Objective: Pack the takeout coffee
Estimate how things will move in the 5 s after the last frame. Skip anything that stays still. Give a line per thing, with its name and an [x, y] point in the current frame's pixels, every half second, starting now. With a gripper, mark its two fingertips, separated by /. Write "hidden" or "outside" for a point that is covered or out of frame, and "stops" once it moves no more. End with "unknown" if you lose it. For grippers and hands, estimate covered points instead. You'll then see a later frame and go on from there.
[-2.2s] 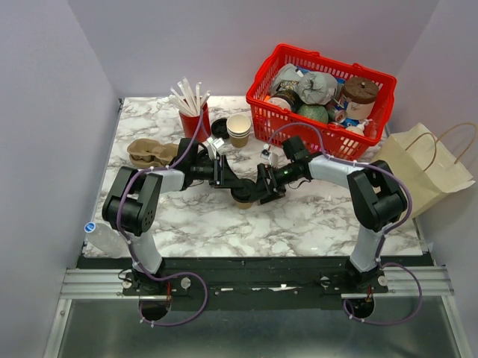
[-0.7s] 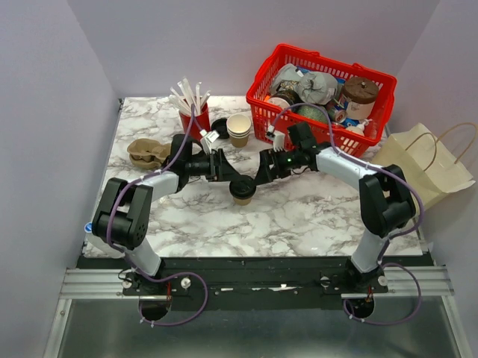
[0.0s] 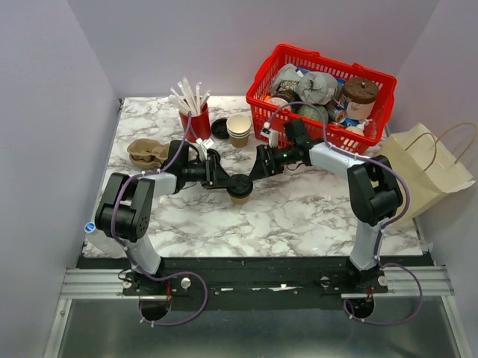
robot's left gripper: [231, 186]/[237, 184] [229, 183]/[237, 181] [226, 164]/[237, 171] [229, 166]/[235, 187] [227, 162]/[231, 183] [214, 136]/[224, 156] [190, 125]/[206, 139] [155, 132]/[174, 140] [149, 145]/[167, 151] [155, 149]/[166, 152] [155, 145]/[164, 148]
robot's right gripper: [248, 180]/[258, 178] [248, 180]/[258, 177] [256, 169]/[265, 158] [289, 153]/[304, 132] [318, 142]/[338, 126] [344, 134]/[367, 123] [342, 145]/[362, 135] [337, 146]/[356, 136] [334, 147]/[353, 137] [334, 148]/[352, 138] [330, 147]/[348, 139]

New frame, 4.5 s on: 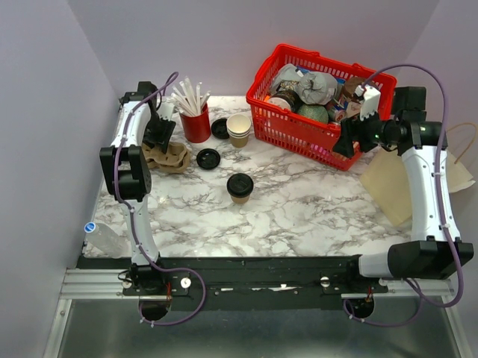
cardboard cup carrier: [160, 154] [164, 159] [173, 177] [186, 204] [191, 216] stops
paper bag with handles: [417, 173] [417, 173] [417, 173] [417, 173] [417, 173] [417, 173] [410, 177] [381, 181] [333, 173] stops
robot's left gripper: [155, 149]/[166, 152] [156, 146]/[165, 148] [194, 199]/[198, 207] [198, 208]/[197, 222] [209, 185]/[210, 207] [221, 168]/[224, 191] [223, 168]/[226, 190] [227, 161]/[230, 184] [234, 166]/[237, 189] [244, 171]/[244, 195] [248, 169]/[248, 191]
robot's right gripper: [334, 148]/[352, 139] [330, 147]/[347, 139] [329, 148]/[347, 139] [341, 151]/[362, 140] [380, 157]/[408, 147] [402, 164]/[429, 154] [409, 168]/[413, 166] [394, 174]/[394, 174] [348, 170]/[348, 170] [337, 175]/[338, 172] [333, 178]/[339, 164]

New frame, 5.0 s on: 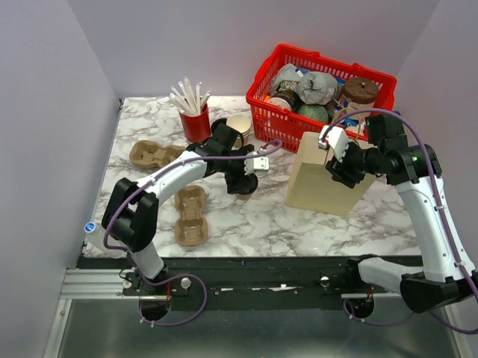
brown coffee cup with black lid: [245, 185] [238, 166] [233, 161] [230, 162] [224, 156] [223, 153] [223, 152] [221, 153] [219, 157] [214, 161] [214, 156]
black plastic lid: hidden [208, 159] [208, 159] [207, 158] [203, 157] [201, 159] [201, 160] [200, 160] [198, 162] [193, 164] [191, 166]
robot's left gripper: [248, 168]/[248, 191] [236, 146]/[241, 166] [225, 138]/[233, 158] [225, 135]/[234, 154] [224, 125]/[235, 146] [211, 122]/[227, 137] [216, 129]/[229, 143] [219, 133]/[228, 143] [221, 142]/[225, 147] [219, 148]/[222, 153] [222, 144]/[225, 150]
robot's right gripper: [333, 178]/[339, 164] [332, 176]/[338, 163] [326, 165]/[335, 147] [348, 113]/[364, 100] [354, 144]/[366, 131] [350, 152]/[361, 138] [346, 159]/[357, 145] stops

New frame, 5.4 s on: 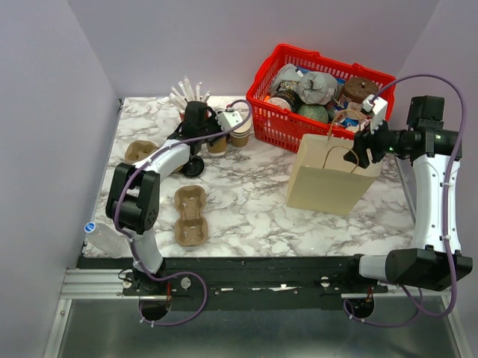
paper bag with handles: [332, 174] [332, 174] [332, 174] [332, 174] [332, 174] [332, 174] [333, 173] [334, 170] [336, 160] [331, 172] [330, 172]
robot's left gripper: [221, 127]/[224, 133] [219, 128]/[223, 134] [218, 130]/[224, 138] [216, 129]/[229, 146] [226, 122]/[242, 142] [231, 135]/[245, 154] [230, 142]/[243, 162] [225, 146]/[237, 168] [206, 186]/[208, 210] [190, 197]/[196, 217] [182, 199]/[199, 206]
robot's right gripper: [345, 157]/[356, 145] [345, 154]/[357, 142] [345, 154]/[357, 142] [345, 154]/[357, 142] [350, 144]/[360, 129] [361, 140]/[370, 122] [352, 144]/[356, 132] [350, 141]/[350, 141] [357, 142]/[357, 142] [353, 158]/[353, 158] [353, 158]/[353, 158]

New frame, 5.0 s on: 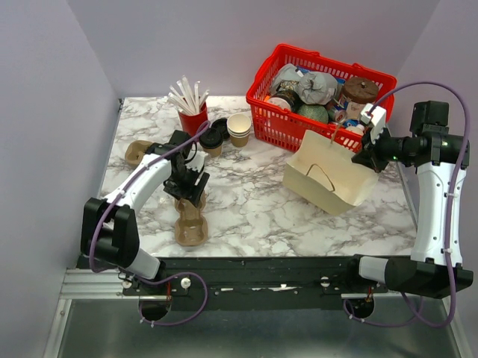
cardboard cup carrier: [191, 216] [191, 216] [191, 216] [192, 216] [195, 216] [196, 216] [211, 211] [239, 136] [293, 131] [313, 145] [320, 171]
paper bag with handles: [330, 172] [330, 172] [330, 172] [331, 171] [330, 172] [330, 173] [332, 172] [326, 180] [322, 178] [319, 178] [317, 175]
robot's left gripper: [182, 199]/[199, 206] [185, 209]/[197, 210] [187, 212]/[199, 212] [188, 215]/[199, 215] [192, 215]/[202, 215] [193, 215]/[201, 216] [210, 209]/[216, 211] [236, 134]/[240, 141] [287, 128]/[288, 139] [308, 141]/[307, 152] [310, 163]/[306, 173]
robot's right gripper: [353, 158]/[353, 158] [353, 158]/[353, 158] [352, 158]/[352, 158] [352, 156]/[352, 156] [352, 158]/[352, 158] [351, 159]/[351, 159] [354, 159]/[354, 159] [346, 164]/[346, 164] [342, 164]/[342, 164] [340, 162]/[340, 162] [338, 159]/[338, 159]

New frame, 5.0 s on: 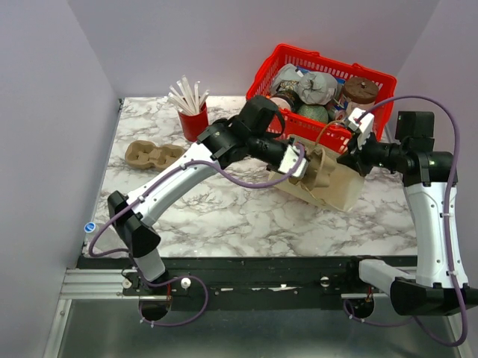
cardboard cup carrier: [320, 171] [310, 177] [306, 183] [306, 186] hidden hidden hidden hidden hidden hidden hidden
paper bag with handles: [317, 175] [314, 176] [310, 179] [307, 178] [306, 182] [306, 192] [305, 189] [307, 184] [309, 177] [311, 168] [310, 163]
robot's left gripper: [310, 163]/[306, 173] [308, 172]/[302, 180] [307, 175]/[301, 182] [305, 178]/[299, 185] [301, 181]/[296, 188] [298, 185]/[293, 192] [299, 180]/[294, 187] [300, 176]/[296, 183] [302, 168]/[298, 175] [302, 160]/[300, 168] [300, 158]/[297, 165]
robot's right gripper: [338, 159]/[338, 159] [332, 159]/[332, 159] [330, 162]/[330, 162] [327, 167]/[327, 167] [322, 171]/[322, 171] [320, 180]/[320, 180] [318, 176]/[318, 176] [318, 174]/[319, 172] [330, 162]/[345, 152] [366, 157]/[382, 153] [348, 178]/[360, 173]

